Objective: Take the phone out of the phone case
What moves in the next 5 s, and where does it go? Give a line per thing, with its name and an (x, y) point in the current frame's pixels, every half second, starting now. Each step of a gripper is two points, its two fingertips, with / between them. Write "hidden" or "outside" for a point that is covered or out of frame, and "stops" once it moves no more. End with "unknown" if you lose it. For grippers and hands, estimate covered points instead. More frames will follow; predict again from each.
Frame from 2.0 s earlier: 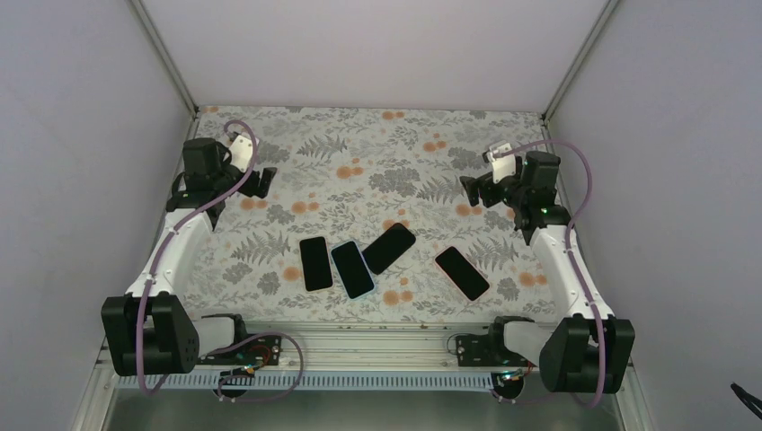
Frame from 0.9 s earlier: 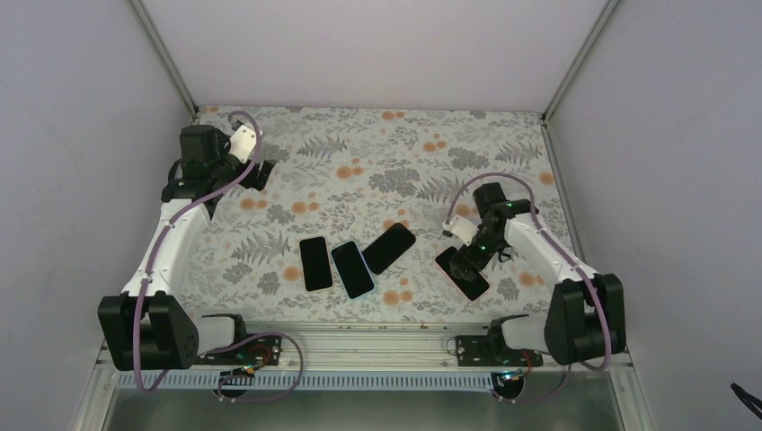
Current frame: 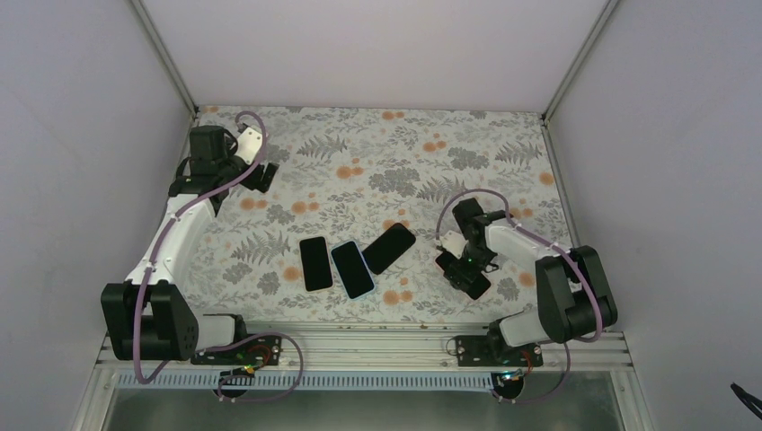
blue phone with black screen: (463, 274) (463, 273) (457, 243) (422, 209) (400, 191) (391, 184) (387, 180) (385, 172) (380, 186) stops
pink phone case: (463, 274) (463, 273) (457, 243) (422, 209) (400, 191) (391, 184) (387, 180) (385, 172) (380, 186) stops
robot's left gripper: (243, 146)/(277, 166) (251, 148)/(283, 169) (306, 146)/(324, 169) (360, 152)/(371, 168) (373, 162)/(383, 171) (381, 168)/(386, 173) (383, 173)/(384, 173) (373, 166)/(373, 169) (369, 184)/(370, 188) stops
robot's right gripper: (455, 287)/(477, 262) (458, 285)/(475, 264) (451, 254)/(469, 233) (419, 211)/(436, 187) (398, 195)/(415, 171) (391, 189)/(408, 165) (386, 193)/(406, 164) (424, 194)/(447, 162) (417, 198)/(434, 169) stops

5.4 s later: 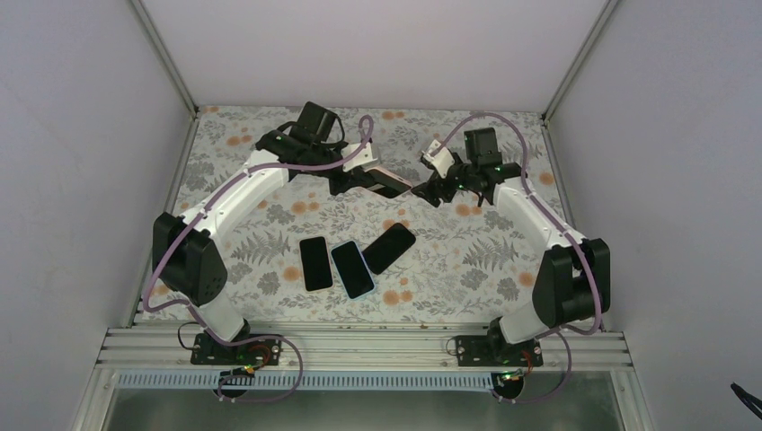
blue phone with black screen: (382, 181) (392, 197) (393, 200) (393, 200) (393, 200) (392, 199) (390, 194) (387, 192) (385, 203) (383, 212) (379, 210)
pink phone case: (382, 181) (392, 197) (393, 200) (393, 200) (393, 200) (392, 199) (390, 194) (387, 192) (385, 203) (383, 212) (379, 210)
robot's left gripper: (373, 179)/(373, 183) (380, 189)/(380, 193) (383, 196)/(383, 199) (383, 196)/(383, 199) (383, 195)/(384, 199) (383, 195)/(383, 199) (381, 191)/(381, 195) (378, 187)/(379, 190) (376, 198)/(376, 201) (375, 209)/(375, 212) (372, 204)/(373, 209)
robot's right gripper: (414, 190)/(430, 166) (421, 166)/(440, 143) (429, 177)/(448, 150) (429, 206)/(444, 178) (426, 209)/(440, 182) (424, 208)/(438, 181) (422, 200)/(436, 175) (414, 193)/(428, 167) (403, 209)/(409, 181) (395, 222)/(394, 197) (391, 217)/(390, 212)

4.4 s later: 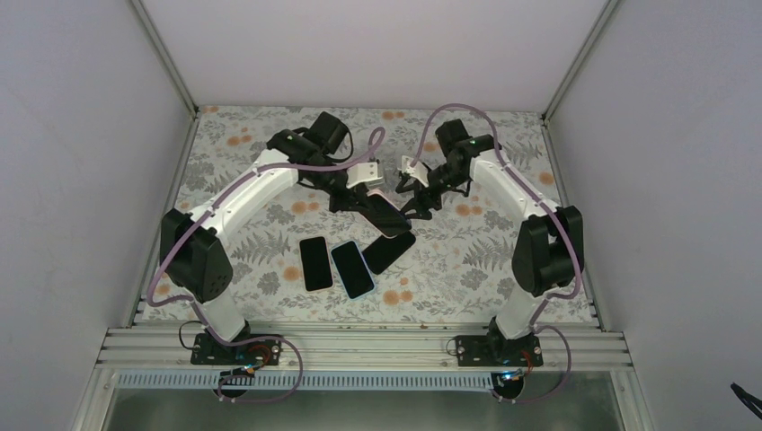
blue phone with black screen: (383, 213) (380, 211) (383, 199) (396, 160) (410, 116) (410, 107) (411, 101) (412, 93) (413, 86) (402, 89) (342, 107)
pink phone case: (383, 213) (380, 211) (383, 199) (396, 160) (410, 116) (410, 107) (412, 101) (413, 93) (415, 86) (422, 95) (438, 125)
robot's left gripper: (375, 206)/(375, 210) (372, 208)/(373, 211) (373, 166)/(377, 195) (359, 125)/(373, 166) (398, 125)/(417, 163) (398, 114)/(421, 147) (399, 116)/(416, 136) (391, 112)/(406, 125) (398, 112)/(402, 115) (400, 119)/(402, 121) (331, 114)/(334, 116)
robot's right gripper: (396, 218)/(396, 192) (391, 220)/(389, 209) (390, 207)/(390, 205) (407, 178)/(408, 177) (420, 128)/(421, 128) (418, 124)/(419, 124) (417, 119)/(418, 119) (410, 116)/(411, 115) (409, 108)/(411, 107) (414, 114)/(415, 114) (458, 141)/(460, 140)

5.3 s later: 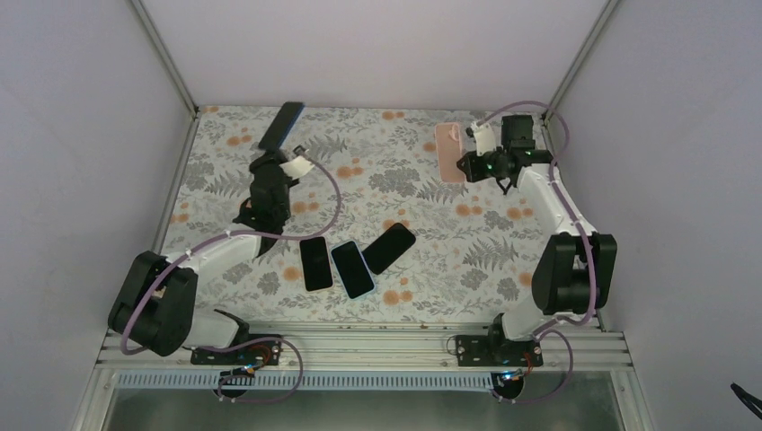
blue phone with black screen: (281, 126) (266, 172) (273, 203) (277, 206) (277, 206) (277, 206) (277, 206) hidden hidden (277, 206) (277, 206)
pink phone case: (450, 152) (442, 195) (448, 200) (454, 205) stops
phone in black case: (388, 248) (388, 248) (388, 248) (388, 248) (388, 248) (388, 247) (385, 244) (385, 243) (389, 260) (394, 277) (393, 278)
robot's left gripper: (274, 143)/(276, 145) (259, 185)/(260, 187) (270, 207)/(274, 220) (286, 193)/(293, 223) (345, 200)/(345, 201) (366, 210)/(366, 210) (363, 226)/(363, 226) (378, 220)/(378, 220) (403, 241)/(403, 241) (396, 205)/(394, 230) (346, 153)/(357, 188)
robot's right gripper: (460, 164)/(461, 164) (451, 207)/(452, 207) (458, 210)/(461, 210) (466, 203)/(483, 199) (433, 234)/(434, 233) (416, 257)/(417, 256) (407, 242)/(408, 241) (416, 247)/(417, 247) (461, 217)/(461, 217) (445, 238)/(460, 213) (405, 287)/(414, 254)

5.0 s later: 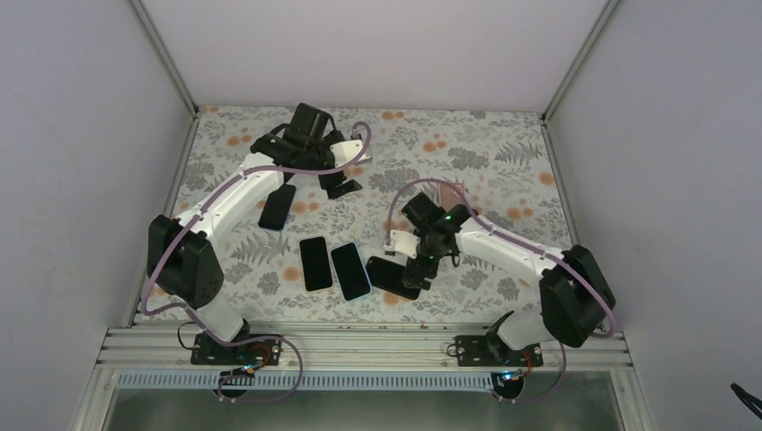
phone in black case: (393, 277) (394, 279) (394, 279) (398, 256) (385, 221) (376, 199) (374, 196) (374, 190) (377, 182) stops
phone in light blue case: (350, 271) (350, 271) (350, 271) (357, 261) (360, 254) stops
robot's left gripper: (349, 151)/(359, 187) (317, 147)/(334, 180) (316, 149)/(334, 181) (338, 150)/(351, 179) (352, 171)/(360, 192) (361, 179)/(366, 192) (366, 181)/(366, 182) (363, 182)/(364, 184) (364, 176)/(364, 179) stops
robot's right gripper: (407, 285)/(416, 252) (398, 295)/(406, 261) (399, 291)/(406, 265) (405, 263)/(415, 236) (390, 227)/(403, 201) (381, 206)/(396, 180) (380, 203)/(396, 177) (417, 172)/(445, 144) (409, 190)/(427, 167) stops

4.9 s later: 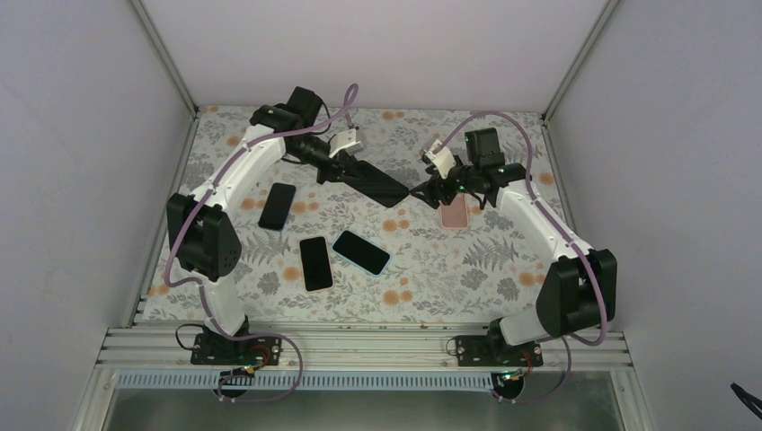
phone in black case: (379, 183) (379, 183) (378, 182) (375, 179) (375, 177) (370, 185) (374, 195) (365, 185) (377, 151) (395, 105) (394, 101)
robot's left gripper: (364, 176)/(364, 179) (365, 176)/(365, 178) (365, 176)/(365, 178) (364, 174)/(364, 177) (364, 173)/(364, 176) (362, 178)/(362, 181) (365, 185)/(365, 188) (368, 152)/(371, 180) (355, 119)/(370, 161) (388, 135)/(407, 172) (382, 114)/(407, 146)
robot's right gripper: (412, 192)/(428, 171) (412, 194)/(428, 172) (411, 194)/(426, 173) (409, 188)/(424, 169) (408, 181)/(424, 162) (392, 193)/(403, 169) (382, 197)/(386, 174) (370, 190)/(371, 189) (388, 150)/(389, 150) (403, 118)/(405, 118) (402, 116)/(403, 116)

